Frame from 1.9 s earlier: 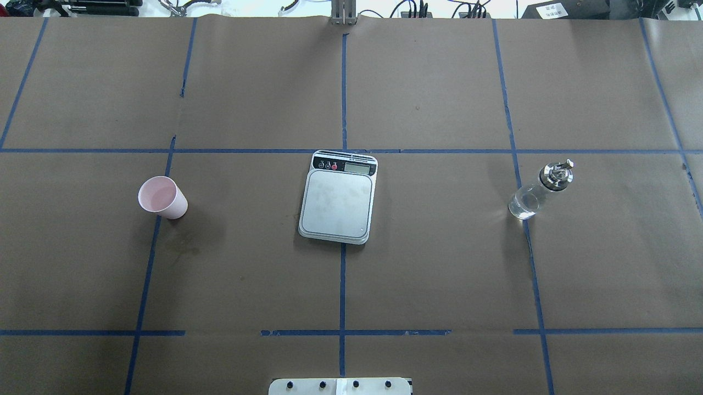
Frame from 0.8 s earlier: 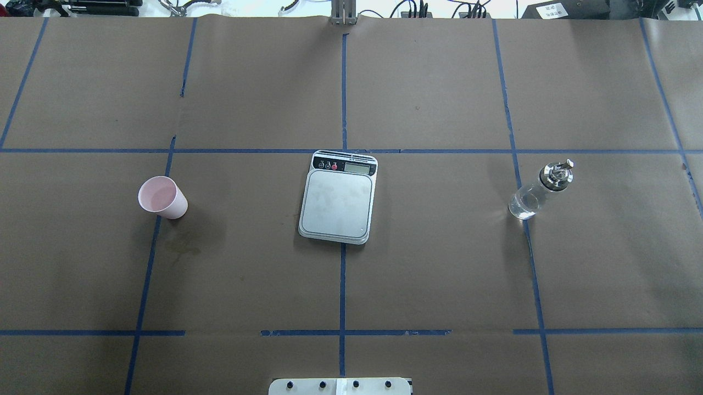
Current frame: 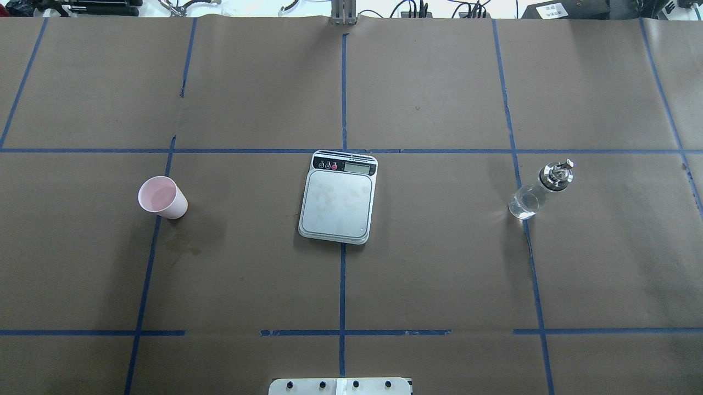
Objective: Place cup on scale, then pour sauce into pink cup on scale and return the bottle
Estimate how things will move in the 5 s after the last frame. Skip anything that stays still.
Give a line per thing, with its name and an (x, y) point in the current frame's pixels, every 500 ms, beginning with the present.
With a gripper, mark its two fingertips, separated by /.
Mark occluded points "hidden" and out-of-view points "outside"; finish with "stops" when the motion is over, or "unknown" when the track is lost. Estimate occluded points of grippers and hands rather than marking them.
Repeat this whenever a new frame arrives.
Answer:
pink cup: (164, 198) (164, 198) (164, 198) (164, 198) (164, 198) (164, 198) (164, 199) (178, 192) (241, 187) (299, 187) (331, 182)
robot's left gripper: outside outside (77, 138)/(115, 145) (107, 163)/(140, 165) (129, 186)/(148, 188) (134, 192)/(149, 194) (142, 194)/(143, 194) (152, 190)/(152, 190) (221, 182)/(222, 182) (293, 178)/(294, 178) (314, 174)/(315, 174)

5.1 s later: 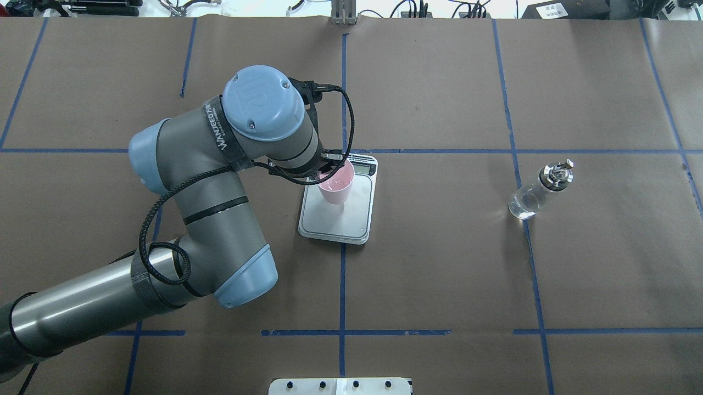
robot's left gripper: (315, 174)/(316, 174) (319, 176)/(320, 176) (315, 177)/(322, 177) (296, 174)/(333, 174) (205, 144)/(253, 157) (10, 74)/(60, 100) outside outside stops
robot's right gripper: outside outside outside outside outside (663, 120)/outside (568, 165)/(619, 170) (544, 202)/(594, 204) (530, 212)/(574, 212) (525, 210)/(567, 209) (522, 207)/(564, 205)

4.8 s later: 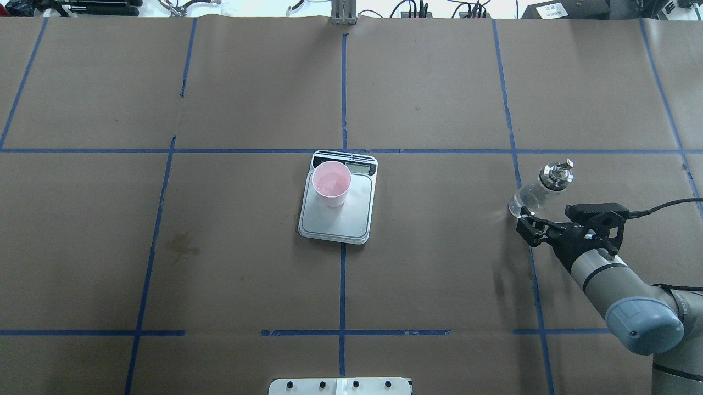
clear glass bottle with metal spout: (539, 191) (539, 191) (539, 191) (539, 191) (541, 188) (537, 181) (520, 173) (503, 164) (462, 151) (417, 137) (413, 142)
robot's right gripper: (524, 209)/(565, 207) (521, 202)/(562, 199) (522, 190)/(564, 188) (520, 180)/(562, 179) (524, 176)/(563, 175) (528, 167)/(558, 165) (515, 160)/(547, 154) (489, 150)/(522, 139) (441, 132)/(471, 115) (396, 132)/(415, 112) (391, 141)/(401, 121)

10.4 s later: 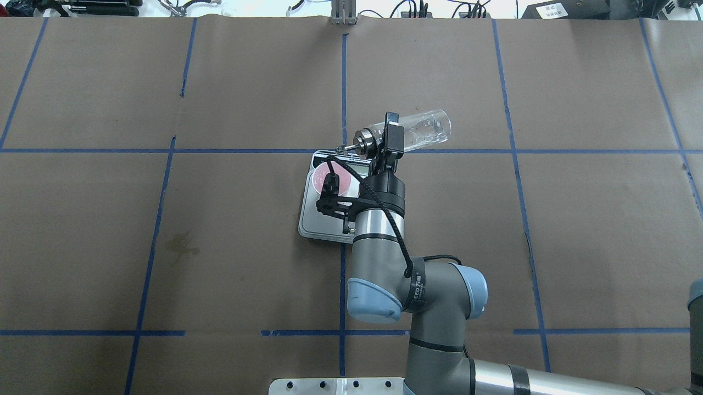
clear glass bottle with metal spout: (403, 133) (401, 136) (418, 142) (450, 152) (489, 165) (515, 176) (529, 183) (527, 183) (526, 186) (526, 190) (525, 193)
robot's right gripper: (382, 135)/(391, 115) (376, 134)/(397, 114) (395, 132)/(427, 118) (441, 136)/(475, 129) (482, 148)/(515, 146) (503, 163)/(535, 162) (517, 167)/(548, 167) (515, 167)/(545, 167) (513, 171)/(544, 170) (511, 176)/(541, 175) (509, 176)/(544, 175)

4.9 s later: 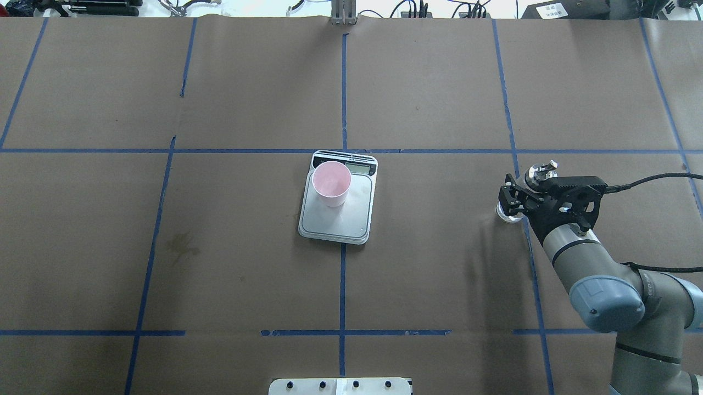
robot's right gripper: (510, 176)/(543, 175) (506, 177)/(550, 176) (504, 186)/(548, 184) (509, 210)/(552, 206) (517, 227)/(559, 223) (570, 221)/(616, 214) (640, 178)/(691, 164) (702, 144)/outside outside outside outside

